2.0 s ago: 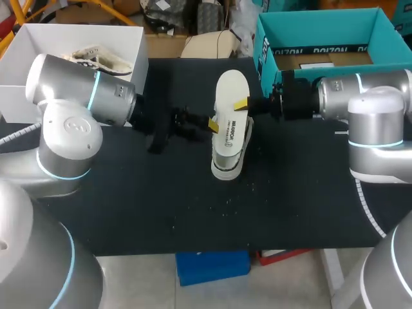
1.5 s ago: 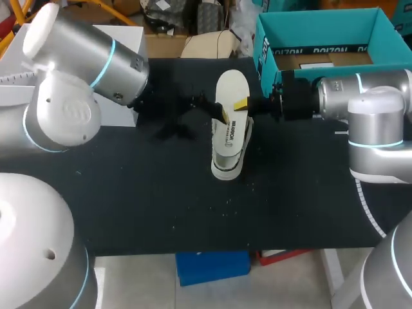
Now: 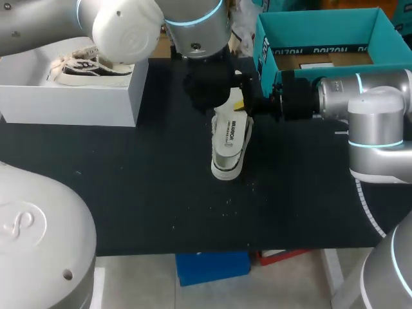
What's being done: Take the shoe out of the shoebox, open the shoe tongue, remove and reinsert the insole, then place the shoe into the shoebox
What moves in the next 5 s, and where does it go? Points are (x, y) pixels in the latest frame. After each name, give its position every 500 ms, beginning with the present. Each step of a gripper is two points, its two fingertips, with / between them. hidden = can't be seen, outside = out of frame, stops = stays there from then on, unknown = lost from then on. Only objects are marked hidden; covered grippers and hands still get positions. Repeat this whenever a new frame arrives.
robot's left gripper: (248, 111)/(211, 113) (245, 83)/(210, 85) (244, 60)/(211, 62) (249, 50)/(217, 53) (250, 65)/(217, 67) (251, 98)/(215, 100) (251, 113)/(215, 117) (233, 110)/(203, 122) (231, 108)/(207, 124) (220, 110)/(207, 132) (215, 107)/(210, 126)

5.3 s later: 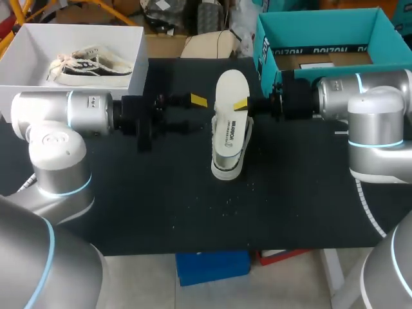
white insole with blue underside: (230, 113) (230, 113) (230, 113) (231, 113) (231, 113) (222, 129) (210, 147) (207, 153) (206, 154) (208, 167) (210, 178)
robot's left gripper: (206, 105)/(204, 125) (211, 108)/(209, 126) (226, 113)/(226, 121) (231, 115)/(230, 119) (232, 116)/(232, 117) (223, 125)/(223, 127) (209, 148)/(209, 149) (205, 157)/(204, 159) (205, 156)/(204, 157) (205, 156)/(204, 157) (211, 179)/(209, 180)
robot's right gripper: (233, 108)/(233, 109) (233, 108)/(233, 109) (233, 108)/(233, 109) (233, 108)/(233, 109) (234, 108)/(234, 109) (238, 106)/(245, 116) (253, 115)/(269, 122) (257, 117)/(276, 123) (257, 117)/(275, 123) (263, 136)/(287, 132) (269, 140)/(293, 136)

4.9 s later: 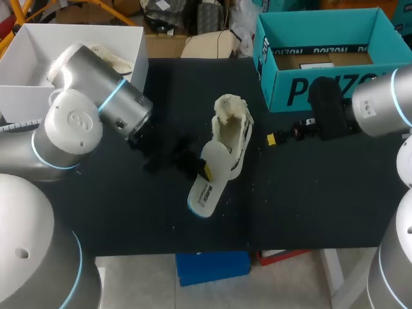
white insole with blue underside: (210, 179) (212, 169) (222, 160) (225, 156) (227, 153) (230, 150) (231, 146) (231, 144) (230, 145) (230, 147) (229, 149)
robot's left gripper: (211, 180)/(209, 181) (213, 170)/(211, 171) (224, 160)/(222, 161) (227, 146)/(226, 147) (237, 144)/(227, 150) (224, 166)/(216, 169) (228, 162)/(226, 163) (227, 166)/(225, 167) (228, 163)/(226, 164) (227, 160)/(225, 162) (223, 170)/(221, 171)

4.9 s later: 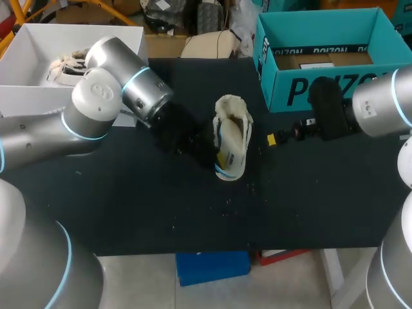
white insole with blue underside: (229, 148) (228, 149) (228, 148) (229, 145) (231, 142) (232, 142) (233, 145) (233, 144) (233, 141) stops
robot's left gripper: (224, 168)/(223, 170) (216, 162)/(215, 163) (218, 162)/(216, 164) (220, 159)/(218, 160) (224, 155)/(222, 156) (230, 154)/(229, 156) (229, 166)/(227, 168) (231, 163)/(229, 165) (229, 159)/(228, 160) (229, 154)/(227, 156) (231, 155)/(230, 156)

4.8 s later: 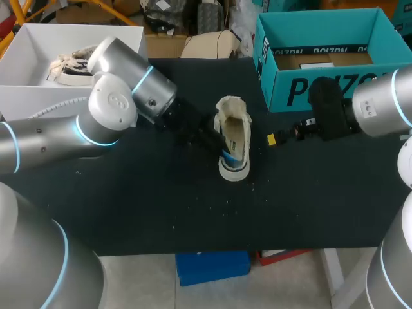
robot's left gripper: (231, 153)/(229, 155) (234, 161)/(232, 163) (241, 155)/(225, 165) (224, 159)/(223, 159) (226, 161)/(225, 161) (228, 162)/(228, 162) (230, 159)/(229, 159) (237, 162)/(228, 162) (237, 153)/(221, 154) (232, 161)/(232, 161) (234, 165)/(234, 165)

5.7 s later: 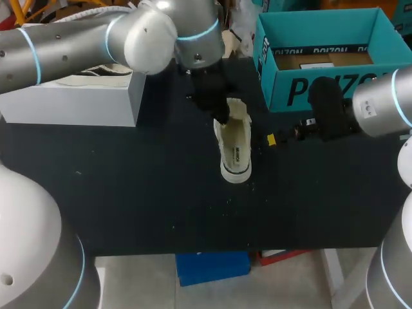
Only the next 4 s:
robot's left gripper: (227, 124)/(227, 124) (205, 88)/(205, 88) (231, 88)/(231, 88) (233, 109)/(233, 109) (233, 122)/(233, 122) (242, 112)/(242, 112) (221, 109)/(221, 109) (237, 131)/(237, 131) (225, 120)/(225, 120)

